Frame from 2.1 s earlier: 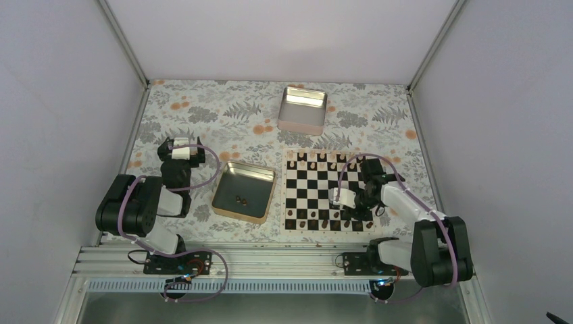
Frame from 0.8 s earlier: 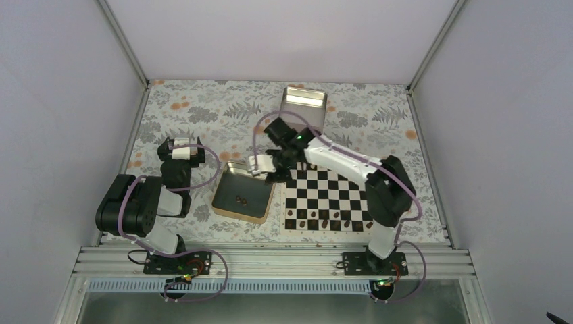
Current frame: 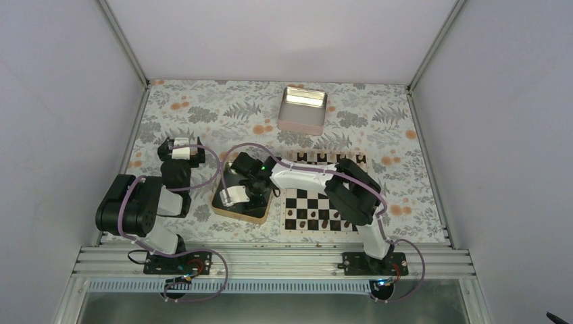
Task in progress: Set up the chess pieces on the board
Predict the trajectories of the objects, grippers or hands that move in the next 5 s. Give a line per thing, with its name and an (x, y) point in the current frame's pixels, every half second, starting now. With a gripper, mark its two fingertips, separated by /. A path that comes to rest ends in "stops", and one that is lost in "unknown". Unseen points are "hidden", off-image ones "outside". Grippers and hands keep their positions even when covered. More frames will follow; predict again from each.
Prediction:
dark brown chess pawn: hidden hidden (244, 202) (244, 202) (244, 202) (244, 202) hidden hidden hidden hidden (356, 212)
robot's right gripper: (245, 212)/(242, 202) (246, 210)/(242, 200) (247, 204)/(244, 194) (251, 200)/(249, 190) (251, 203)/(249, 196) (252, 187)/(252, 185) (329, 163)/(330, 160) (357, 206)/(358, 204) (355, 214)/(355, 211) (355, 214)/(356, 210) (355, 212)/(357, 205)

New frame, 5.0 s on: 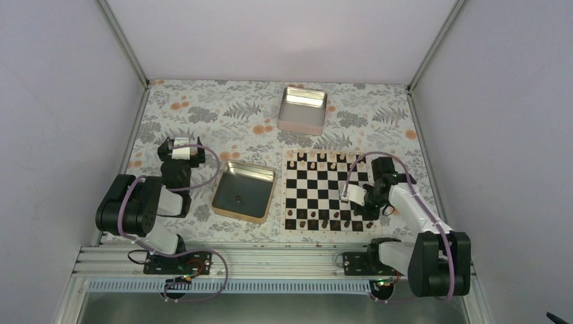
robot's right gripper: (355, 213)/(357, 205) (319, 172)/(319, 161) (245, 195)/(243, 184) (239, 201)/(237, 191) (237, 200)/(235, 193) (239, 193)/(238, 190) (339, 148)/(340, 145) (366, 213)/(367, 210) (364, 216)/(365, 214) (365, 214)/(366, 212) (365, 215)/(368, 208)

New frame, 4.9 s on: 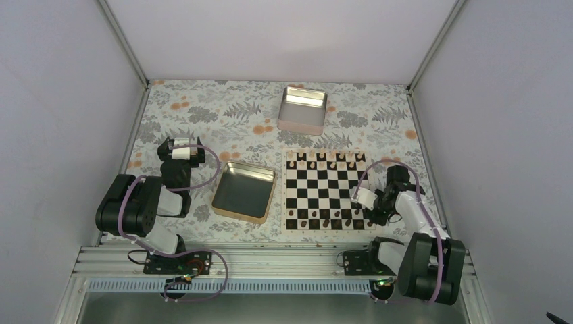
robot's right gripper: (365, 215)/(367, 210) (367, 206)/(370, 199) (370, 204)/(373, 196) (374, 202)/(377, 195) (379, 205)/(380, 192) (380, 207)/(378, 194) (374, 211)/(372, 201) (375, 209)/(373, 200) stops

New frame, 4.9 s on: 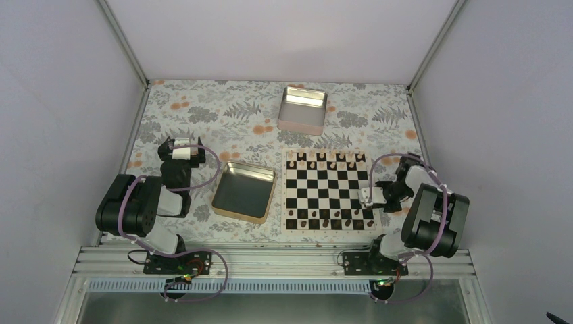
dark brown chess pawn: (370, 207) hidden hidden hidden hidden hidden (248, 176) (248, 176) (248, 176) hidden hidden
robot's right gripper: (373, 207)/(372, 204) (377, 190)/(376, 188) (313, 157)/(311, 154) (251, 178)/(249, 176) (250, 176)/(249, 174) (251, 174)/(244, 164) (239, 136)/(238, 128) (247, 173)/(246, 166) (248, 177)/(247, 171) (249, 179)/(248, 174) (249, 175)/(248, 172)

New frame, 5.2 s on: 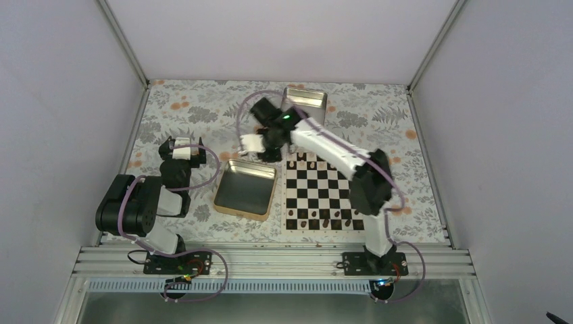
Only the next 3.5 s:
robot's right gripper: (262, 156)/(261, 154) (356, 176)/(357, 173) (365, 214)/(366, 212) (367, 212)/(367, 210) (367, 212)/(368, 209) (365, 221)/(370, 198) (374, 169)/(383, 140) (363, 150)/(376, 120)

